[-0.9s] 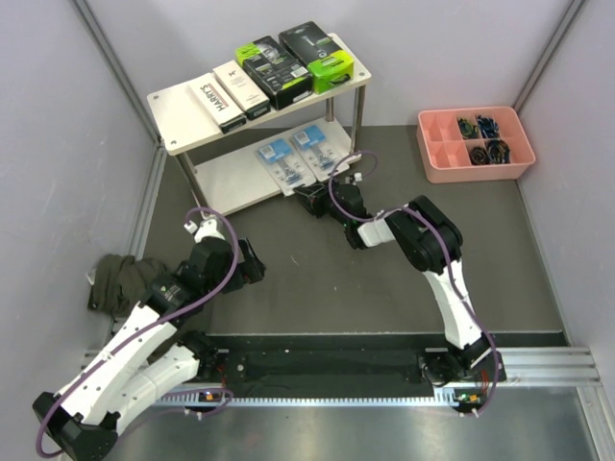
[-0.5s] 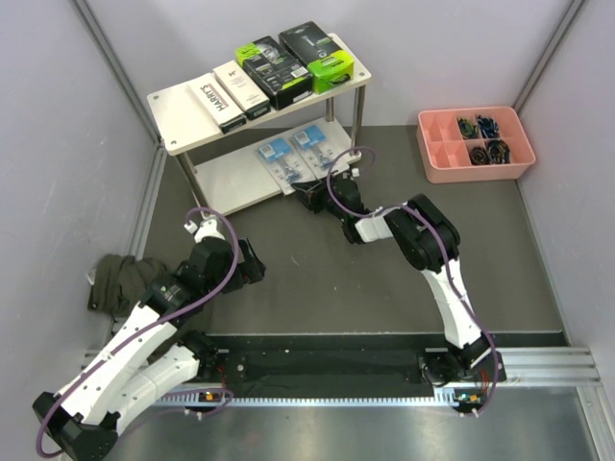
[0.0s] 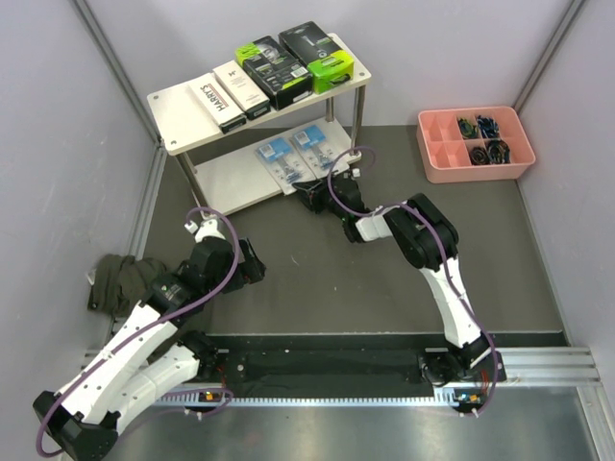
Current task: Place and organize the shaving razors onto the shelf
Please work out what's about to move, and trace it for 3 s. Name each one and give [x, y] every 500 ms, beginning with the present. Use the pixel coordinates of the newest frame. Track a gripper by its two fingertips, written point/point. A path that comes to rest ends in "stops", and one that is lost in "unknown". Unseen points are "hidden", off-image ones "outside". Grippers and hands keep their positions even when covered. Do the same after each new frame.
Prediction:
robot's left gripper: [232, 278]/[263, 267] [231, 278]/[262, 267] [231, 277]/[262, 267] [236, 263]/[269, 255] [248, 256]/[280, 249] stops
robot's right gripper: [294, 185]/[295, 190] [298, 187]/[302, 201] [314, 187]/[321, 205] [334, 177]/[355, 191] [369, 199]/[399, 207] [391, 234]/[423, 241] [400, 248]/[433, 257]

